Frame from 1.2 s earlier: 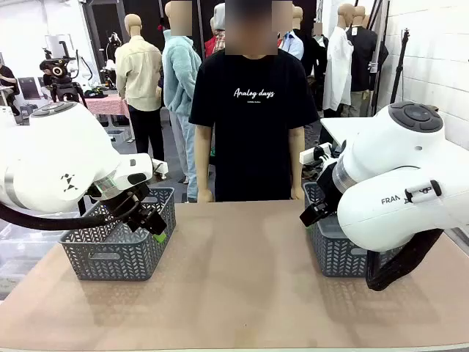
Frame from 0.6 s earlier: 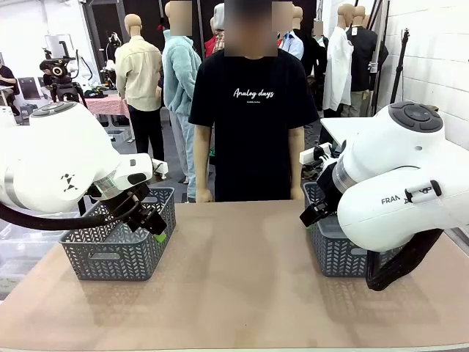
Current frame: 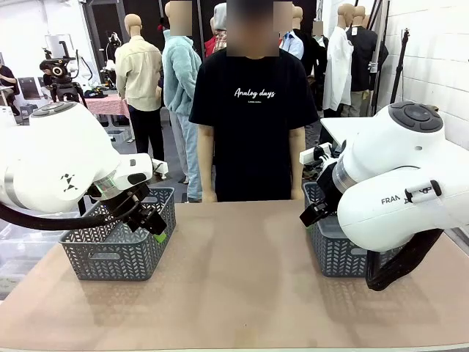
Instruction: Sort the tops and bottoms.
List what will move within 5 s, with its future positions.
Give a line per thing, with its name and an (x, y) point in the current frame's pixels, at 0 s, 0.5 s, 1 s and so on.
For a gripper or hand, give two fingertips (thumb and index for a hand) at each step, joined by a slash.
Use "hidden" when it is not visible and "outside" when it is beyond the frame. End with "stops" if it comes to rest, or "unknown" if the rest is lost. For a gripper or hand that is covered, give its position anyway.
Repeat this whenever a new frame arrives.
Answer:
translucent perforated plastic basket: hidden hidden hidden hidden hidden hidden hidden hidden hidden (330, 132) (279, 139)
gray garment: hidden hidden hidden hidden hidden hidden hidden hidden hidden (325, 113) (277, 118)
red garment: hidden hidden hidden hidden hidden hidden hidden hidden (383, 134) (345, 131) (282, 132)
hand on the left: (216, 208)/(212, 216) (217, 208)/(213, 216) (218, 208)/(213, 216) (218, 208)/(213, 216) (217, 208)/(212, 217) (218, 209)/(213, 218) (219, 210)/(215, 219) (218, 209)/(214, 218) (217, 209)/(213, 218) (249, 159)/(250, 172) (229, 131)/(234, 154)
hand on the right: (292, 204)/(297, 213) (292, 205)/(298, 213) (292, 205)/(298, 213) (292, 205)/(298, 213) (310, 189)/(317, 196) (331, 167)/(339, 173) (357, 133)/(363, 142) (362, 131)/(369, 139) (368, 130)/(376, 136) (326, 118)/(331, 127) (290, 118)/(293, 131)

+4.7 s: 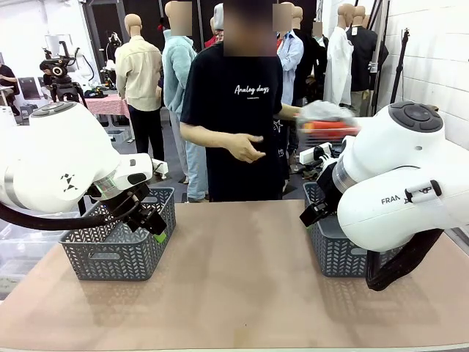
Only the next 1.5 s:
translucent perforated plastic basket: (330, 132) (245, 143) (213, 150) (215, 151)
gray garment: (325, 113) (245, 121) (218, 130) (233, 143)
red garment: (331, 129) (249, 133) (224, 145) (227, 163)
hand on the left: (262, 139)/(265, 154) (207, 126)/(213, 155) (185, 119)/(178, 135) (188, 112)/(191, 138)
hand on the right: (309, 113)/(314, 124) (278, 121)/(278, 135) (261, 99)/(255, 117) (248, 120)/(240, 140)
robot's left gripper: (160, 240)/(136, 229) (160, 240)/(136, 229) (160, 239)/(136, 229) (152, 224)/(128, 216)
robot's right gripper: (333, 209)/(305, 223) (333, 209)/(305, 223) (332, 209)/(305, 223) (331, 192)/(301, 203)

